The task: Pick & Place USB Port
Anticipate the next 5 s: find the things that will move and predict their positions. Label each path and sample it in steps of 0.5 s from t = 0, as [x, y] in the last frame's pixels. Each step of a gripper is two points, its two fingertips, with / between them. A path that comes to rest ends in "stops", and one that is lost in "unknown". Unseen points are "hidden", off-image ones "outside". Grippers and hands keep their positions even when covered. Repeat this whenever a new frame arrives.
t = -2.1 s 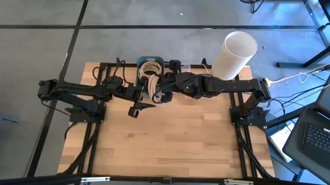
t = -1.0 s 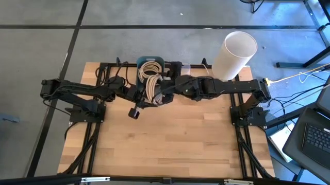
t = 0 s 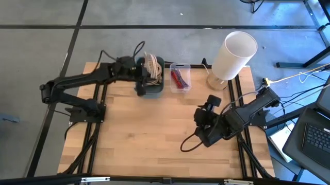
robot's left gripper: [157, 79]/[157, 79] [152, 74]/[152, 74] [151, 76]/[151, 76] [151, 81]/[151, 81] [152, 78]/[153, 80] [150, 74]/[151, 79] [149, 64]/[150, 70] [147, 61]/[148, 68] [148, 118]/[144, 126] [170, 105]/[167, 113] [131, 86]/[129, 93]
robot's right gripper: [195, 114]/[198, 106] [196, 114]/[199, 106] [196, 115]/[199, 107] [196, 115]/[199, 107] [196, 115]/[200, 107] [197, 116]/[200, 108] [197, 117]/[200, 109] [198, 120]/[201, 112] [196, 128]/[199, 120] [167, 116]/[166, 111] [199, 103]/[199, 102]

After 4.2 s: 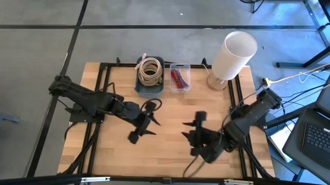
robot's left gripper: [159, 125]/[155, 133] [158, 87]/[156, 96] [129, 95]/[127, 100] [132, 106]/[132, 107] [132, 96]/[132, 96] [126, 94]/[126, 94] [127, 98]/[127, 98] [131, 95]/[131, 95] [131, 91]/[131, 91] [131, 91]/[131, 91] [130, 96]/[130, 96]
robot's right gripper: [183, 132]/[185, 123] [177, 103]/[177, 102] [201, 110]/[201, 110] [200, 116]/[200, 116] [200, 108]/[200, 108] [212, 105]/[212, 105] [209, 111]/[209, 111] [207, 105]/[207, 105] [209, 95]/[210, 94] [210, 94]/[210, 94] [213, 85]/[214, 85]

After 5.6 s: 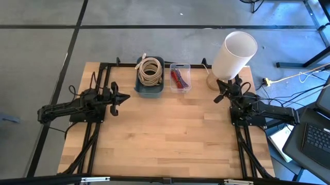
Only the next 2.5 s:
robot's right gripper: [217, 80]/[217, 80] [209, 91]/[209, 91] [207, 99]/[207, 99] stops

